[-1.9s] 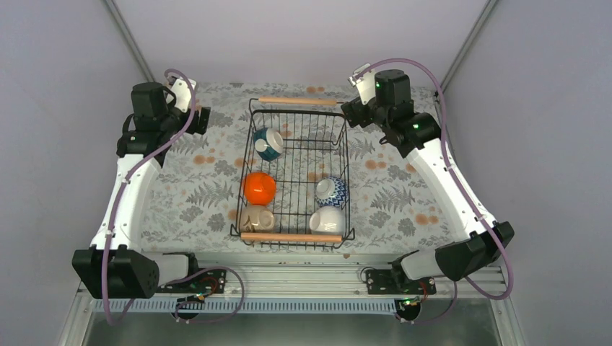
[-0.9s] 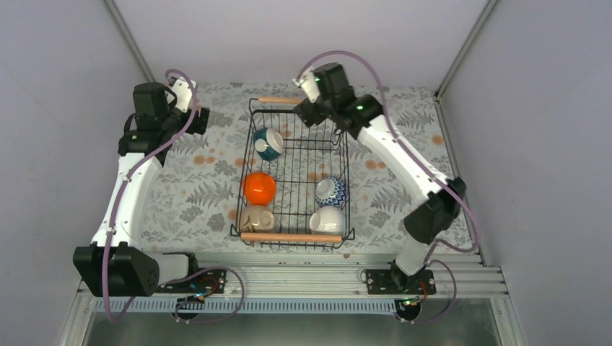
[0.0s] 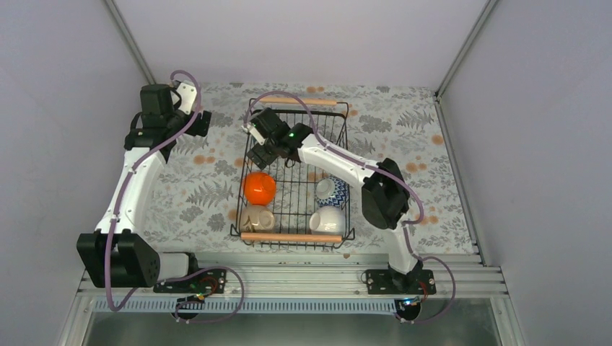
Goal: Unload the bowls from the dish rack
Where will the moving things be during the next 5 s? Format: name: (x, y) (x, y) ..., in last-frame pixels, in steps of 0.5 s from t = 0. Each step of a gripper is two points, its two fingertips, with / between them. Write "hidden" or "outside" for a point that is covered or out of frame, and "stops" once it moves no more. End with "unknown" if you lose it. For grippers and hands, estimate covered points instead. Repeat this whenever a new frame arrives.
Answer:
teal bowl with cream inside: (269, 144) hidden hidden hidden (336, 75) (371, 88) (390, 121) (383, 134) (382, 143) (388, 145) (394, 146)
robot's left gripper: (177, 103)/(209, 114) (176, 105)/(208, 117) (177, 105)/(209, 116) (178, 105)/(209, 116) (178, 104)/(209, 115) (178, 105)/(210, 116) (180, 109)/(211, 120) (182, 115)/(212, 125) stops
robot's right gripper: (253, 157)/(276, 134) (253, 156)/(277, 135) (260, 155)/(278, 139) (268, 154)/(285, 138) (287, 125)/(308, 110) (381, 81)/(408, 79) (387, 121)/(405, 126) (378, 141)/(393, 147) (378, 143)/(393, 149) (380, 143)/(397, 148) (392, 143)/(411, 147)

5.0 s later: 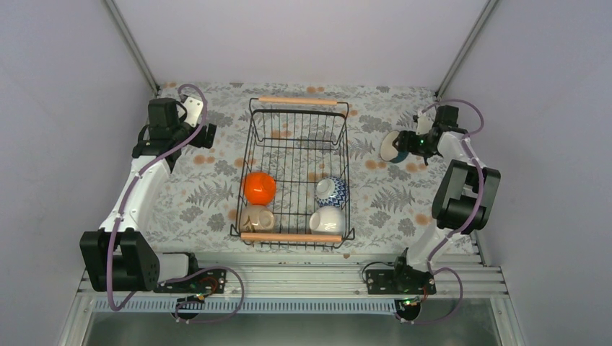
teal bowl with cream inside: (394, 146) (397, 146) (402, 148) stops
robot's left gripper: (186, 115)/(215, 127) (187, 119)/(216, 130) (188, 120)/(217, 131) (188, 119)/(217, 131) (189, 120)/(218, 132) (188, 119)/(218, 131) (188, 121)/(217, 133) (189, 125)/(218, 137) stops
robot's right gripper: (392, 143)/(411, 148) (395, 145)/(416, 149) (398, 151)/(419, 156) (407, 149)/(432, 152) (381, 122)/(409, 112) (323, 151)/(342, 132) (320, 187)/(331, 163) (326, 197)/(333, 172) (322, 198)/(328, 177) (321, 195)/(326, 180) (318, 188)/(322, 173)

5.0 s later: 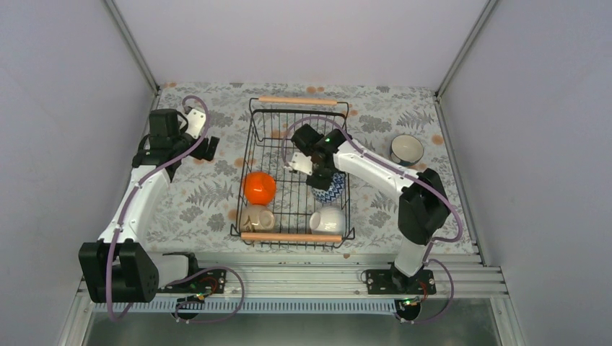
blue patterned bowl with red inside: (328, 186) (315, 164) (306, 141) (300, 123) (292, 115) (282, 112) (276, 109) (272, 108) (272, 109) (273, 111) (277, 121)
robot's left gripper: (190, 126)/(218, 139) (194, 105)/(222, 121) (227, 98)/(244, 113) (263, 107)/(269, 117) (279, 112)/(279, 119) (281, 114)/(278, 121) (277, 115)/(276, 119) (276, 113)/(275, 116) (276, 115)/(276, 116) (278, 117)/(278, 117) (283, 129)/(283, 130)
robot's right gripper: (317, 187)/(322, 172) (304, 163)/(310, 148) (299, 141)/(308, 125) (298, 121)/(309, 105) (291, 114)/(303, 98) (284, 115)/(295, 99) (281, 114)/(293, 99) (281, 122)/(293, 108) (281, 123)/(292, 109) (284, 126)/(295, 112) (307, 125)/(326, 104)

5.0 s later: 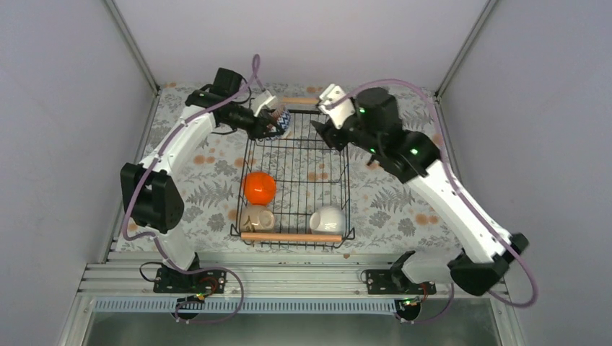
blue patterned bowl with red inside: (277, 121) (314, 119) (352, 108) hidden (377, 178) (377, 176) (379, 169) (360, 116) (273, 116) (203, 128) (197, 155)
robot's left gripper: (284, 131)/(284, 132) (318, 136)/(318, 137) (363, 131)/(363, 133) (391, 173)/(391, 174) (387, 197)/(387, 198) (383, 203)/(383, 204) (379, 190)/(379, 191) (367, 141)/(367, 143) (263, 122)/(264, 124) (213, 147)/(214, 148) (214, 166)/(215, 167)
robot's right gripper: (311, 123)/(332, 102) (356, 111)/(384, 95) (412, 113)/(449, 105) (443, 114)/(487, 114) (451, 108)/(498, 109) (444, 110)/(489, 111) (439, 112)/(483, 111) (432, 113)/(474, 112) (401, 113)/(437, 105) (382, 108)/(413, 97) (346, 120)/(371, 103)

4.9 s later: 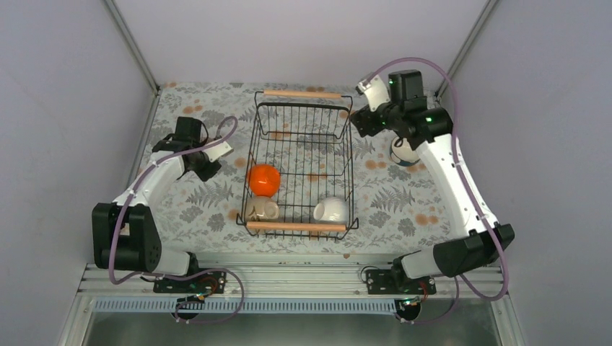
blue patterned bowl with red inside: (196, 154) (200, 165) stops
robot's left gripper: (214, 165)/(215, 166) (213, 177)/(214, 178) (208, 172)/(219, 184) (207, 132)/(229, 151) (228, 139)/(250, 158) (227, 138)/(249, 156) (228, 138)/(250, 156) (230, 140)/(252, 157) (231, 141)/(253, 158) (232, 141)/(254, 159) (235, 144)/(257, 161)
robot's right gripper: (349, 119)/(374, 102) (330, 125)/(353, 104) (308, 148)/(327, 125) (283, 168)/(299, 142) (268, 173)/(283, 144) (263, 172)/(280, 144) (262, 173)/(278, 147) (273, 182)/(289, 155) (286, 187)/(302, 160) (272, 177)/(288, 150) (264, 178)/(281, 152)

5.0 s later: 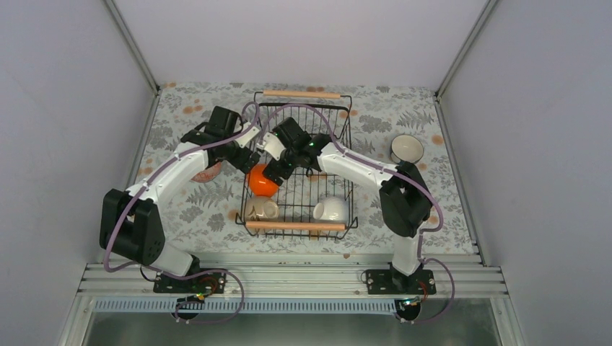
robot's right gripper: (264, 178)/(280, 152) (259, 173)/(276, 148) (260, 173)/(277, 147) (265, 169)/(283, 143) (271, 165)/(290, 140) (294, 183)/(313, 159) (277, 169)/(296, 145) (266, 170)/(284, 147) (259, 175)/(276, 151) stops

